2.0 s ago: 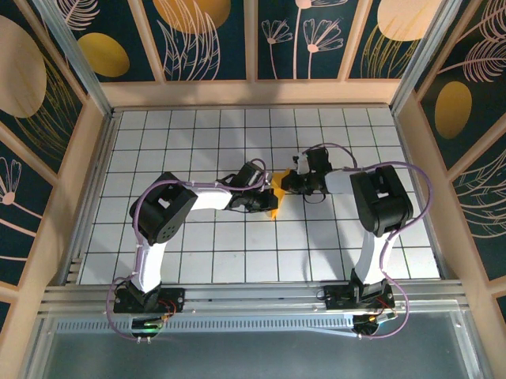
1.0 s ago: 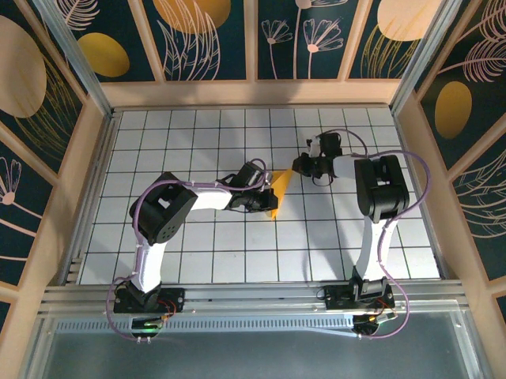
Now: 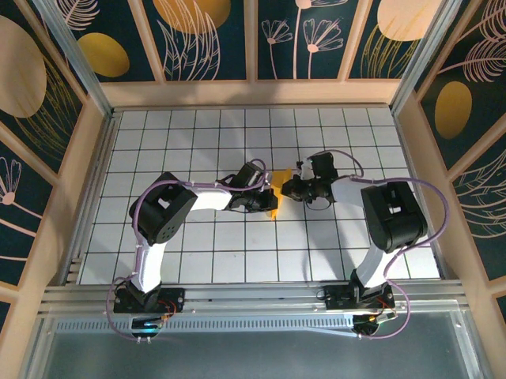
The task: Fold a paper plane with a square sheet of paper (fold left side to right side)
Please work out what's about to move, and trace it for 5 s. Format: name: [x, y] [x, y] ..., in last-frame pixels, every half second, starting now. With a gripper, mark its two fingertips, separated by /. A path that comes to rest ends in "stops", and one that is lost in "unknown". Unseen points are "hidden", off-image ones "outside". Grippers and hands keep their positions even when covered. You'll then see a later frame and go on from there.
robot's left gripper: [276, 207]/[276, 206] [275, 206]/[275, 206] [277, 203]/[277, 203] [279, 209]/[279, 209] [278, 214]/[278, 213] [278, 215]/[278, 215] [278, 215]/[278, 215] [278, 215]/[278, 215] [276, 217]/[276, 217] [277, 218]/[277, 218] [275, 223]/[275, 223]

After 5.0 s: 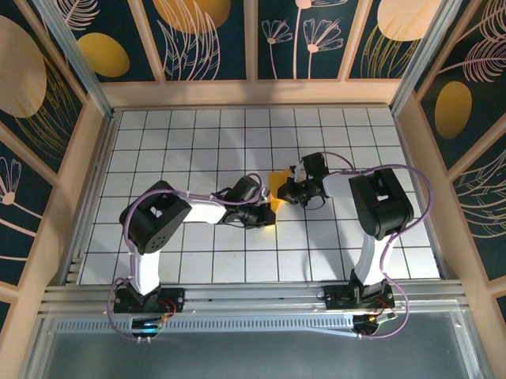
robot's left gripper: [275, 223]/[275, 223] [275, 214]/[275, 214] [275, 215]/[275, 215] [275, 215]/[275, 215] [275, 215]/[275, 215] [275, 215]/[275, 215] [276, 211]/[276, 211] [283, 202]/[283, 202] [281, 206]/[281, 206] [279, 208]/[279, 208] [276, 213]/[277, 213]
robot's right gripper: [277, 199]/[277, 199] [277, 199]/[277, 199] [277, 199]/[277, 199] [277, 198]/[277, 198] [283, 185]/[283, 185] stops

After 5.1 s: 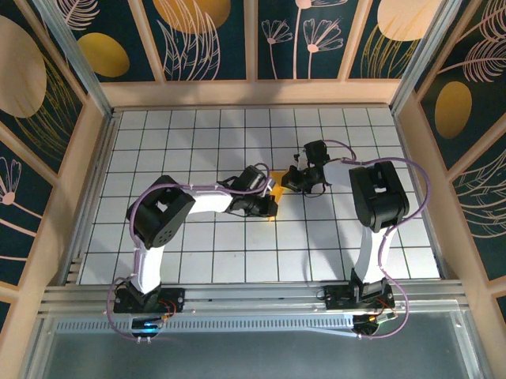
orange folded paper plane: [277, 189] [277, 188] [278, 187] [278, 186] [278, 186] [280, 186] [281, 181] [271, 169] [247, 186] [253, 191] [254, 192]
robot's left gripper: [276, 214]/[276, 214] [273, 219]/[273, 219] [265, 217]/[266, 217] [231, 187]/[240, 184] [223, 186]/[233, 183] [221, 186]/[232, 182] [206, 178]/[222, 171] [192, 173]/[211, 164] [187, 176]/[207, 166] [191, 180]/[211, 170] [200, 186]/[219, 176]
robot's right gripper: [282, 186]/[282, 186] [282, 186]/[282, 186] [284, 171]/[289, 172] [277, 177]/[293, 178] [272, 182]/[287, 182] [281, 182]/[281, 182] [286, 175]/[286, 175] [282, 160]/[282, 160] [255, 179]/[255, 180] [258, 188]/[258, 188] [260, 188]/[263, 189]

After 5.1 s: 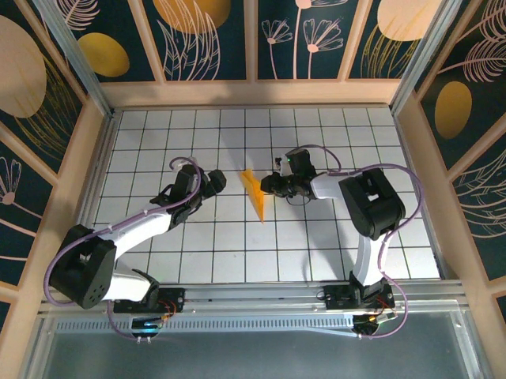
orange folded paper plane: [255, 192] [254, 192] [254, 192] [254, 192] [254, 192] [254, 192] [253, 192] [253, 192] [253, 192] [251, 192] [254, 179]
robot's left gripper: [200, 186]/[219, 176] [199, 185]/[218, 175] [220, 189]/[235, 182] [236, 192]/[245, 186] [238, 191]/[244, 188] [239, 189]/[245, 186] [240, 190]/[245, 187] [240, 190]/[245, 187] [240, 189]/[245, 187] [236, 187]/[244, 183] [211, 175]/[224, 169]
robot's right gripper: [260, 188]/[264, 189] [255, 188]/[259, 189] [255, 190]/[259, 191] [254, 190]/[258, 190] [256, 189]/[263, 190] [257, 183]/[266, 183] [250, 196]/[259, 195] [250, 199]/[258, 199] [252, 201]/[257, 200] [254, 204]/[257, 203] [256, 199]/[257, 199]

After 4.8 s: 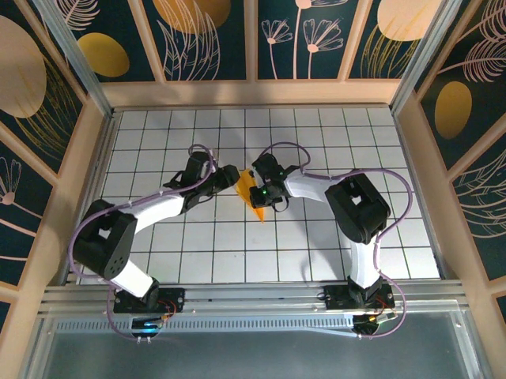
orange folded paper plane: [251, 191] [259, 161] [272, 153] [275, 155] stops
robot's left gripper: [227, 178]/[236, 173] [184, 173]/[204, 164] [163, 185]/[186, 175] [164, 187]/[188, 177] [166, 188]/[189, 178] [166, 188]/[189, 178] [166, 187]/[189, 177] [167, 185]/[190, 175] [169, 183]/[195, 173] [143, 176]/[166, 161] [120, 184]/[145, 169]
robot's right gripper: [254, 204]/[255, 203] [260, 174]/[261, 174] [274, 158]/[274, 158] [277, 163]/[278, 163] [277, 165]/[278, 165] [274, 165]/[281, 165] [273, 166]/[281, 166] [274, 165]/[282, 165] [275, 161]/[286, 161] [301, 153]/[327, 156] [353, 169]/[380, 180]

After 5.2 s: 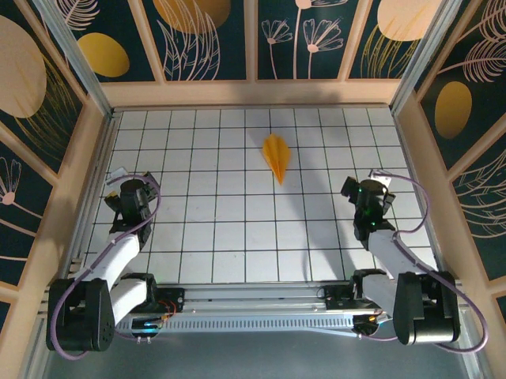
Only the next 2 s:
robot's left gripper: [116, 192]/[141, 176] [113, 194]/[139, 179] [116, 186]/[143, 173] [123, 178]/[151, 168] [132, 177]/[160, 170]
robot's right gripper: [355, 180]/[381, 191] [349, 176]/[377, 184] [342, 173]/[369, 178] [345, 169]/[372, 174] [345, 169]/[372, 174]

